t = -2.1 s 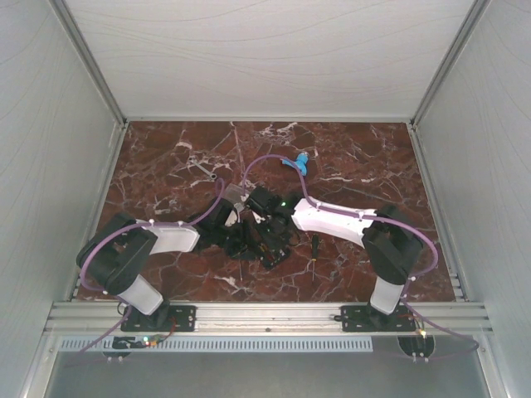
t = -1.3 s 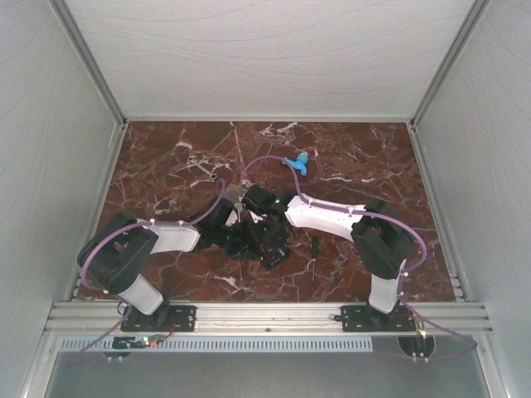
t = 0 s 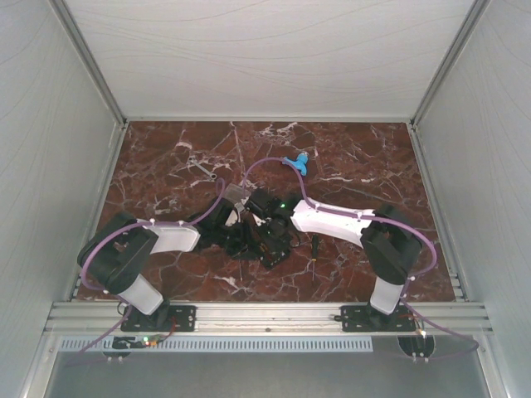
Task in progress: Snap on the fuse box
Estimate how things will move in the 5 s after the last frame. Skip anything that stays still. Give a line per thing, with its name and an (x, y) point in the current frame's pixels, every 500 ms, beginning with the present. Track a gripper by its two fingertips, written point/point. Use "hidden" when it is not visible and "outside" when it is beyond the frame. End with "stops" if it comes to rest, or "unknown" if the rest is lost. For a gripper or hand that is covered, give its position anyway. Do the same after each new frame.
robot's left gripper: (256, 258)/(263, 255) (256, 258)/(263, 255) (256, 258)/(263, 255) (252, 254)/(259, 250) (243, 245)/(254, 239) (234, 247)/(251, 236) (232, 247)/(251, 235) stops
robot's right gripper: (272, 256)/(274, 255) (273, 257)/(274, 256) (272, 257)/(274, 256) (272, 228)/(281, 223) (262, 215)/(275, 208) (254, 203)/(265, 199) (261, 206)/(272, 202) (268, 209)/(279, 205) (258, 200)/(271, 196) (261, 204)/(273, 198) (266, 208)/(278, 202)

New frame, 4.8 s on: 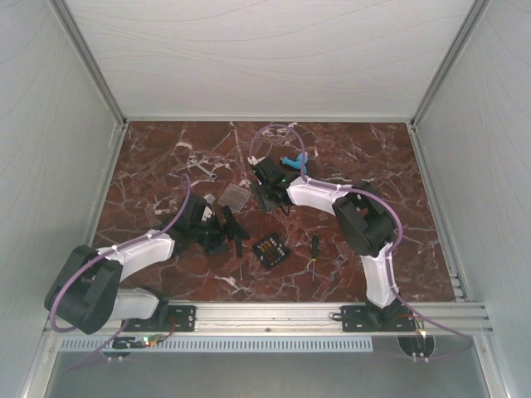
small blue fuse: hidden hidden hidden hidden (269, 214) (258, 202) (257, 198) (260, 200) (261, 201) (259, 203) (263, 217)
robot's left gripper: (229, 249)/(249, 236) (229, 249)/(249, 236) (229, 249)/(249, 236) (229, 248)/(249, 236) (231, 237)/(247, 226) (242, 213)/(252, 211) (253, 208)/(259, 208) (259, 201)/(263, 202) (261, 201)/(262, 201) (256, 199)/(257, 199) (265, 220)/(266, 220)
robot's right gripper: (266, 207)/(278, 202) (264, 207)/(274, 202) (262, 205)/(269, 202) (263, 205)/(267, 203) (266, 210)/(270, 209) (257, 198)/(262, 198) (258, 196)/(262, 196) (260, 198)/(264, 199) (259, 198)/(266, 198) (272, 194)/(282, 185) (273, 219)/(276, 206)

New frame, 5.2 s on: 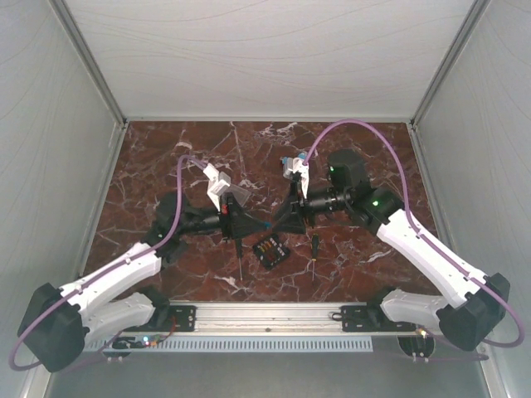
small blue fuse: (266, 224) (268, 230) (269, 231) hidden hidden hidden hidden hidden hidden hidden (279, 251)
robot's left gripper: (267, 225)/(267, 226) (268, 231)/(268, 231) (269, 234)/(269, 235) (262, 225)/(265, 232) (249, 242)/(258, 241) (252, 256)/(259, 253) stops
robot's right gripper: (272, 229)/(273, 219) (269, 233)/(268, 229) (269, 234)/(268, 233) (268, 234)/(269, 233) (281, 245)/(282, 243) (277, 249)/(278, 247) (277, 253)/(278, 252) (276, 254)/(277, 253) (275, 255)/(279, 252) (277, 246)/(282, 243) (290, 247)/(294, 246)

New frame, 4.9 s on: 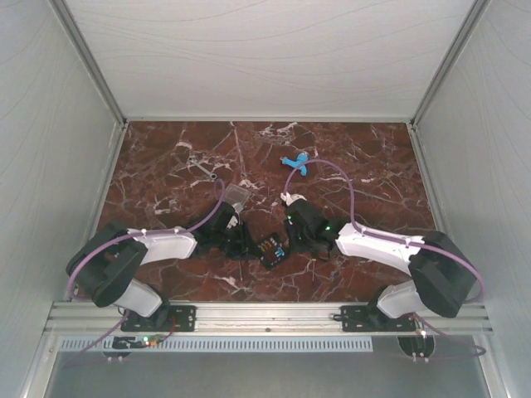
robot's right gripper: (290, 246)/(294, 245) (285, 249)/(287, 248) (277, 242)/(281, 240) (274, 248)/(279, 246) (273, 249)/(277, 247) (270, 247)/(273, 246) (270, 246)/(273, 245) (272, 244)/(277, 243) (273, 246)/(276, 245) (270, 248)/(273, 247) (268, 250)/(271, 250)

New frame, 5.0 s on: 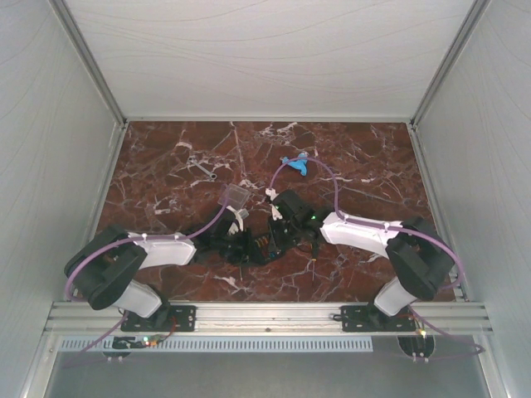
robot's left gripper: (260, 264)/(265, 263) (260, 264)/(265, 262) (261, 263)/(266, 261) (263, 261)/(269, 259) (252, 255)/(260, 250) stops

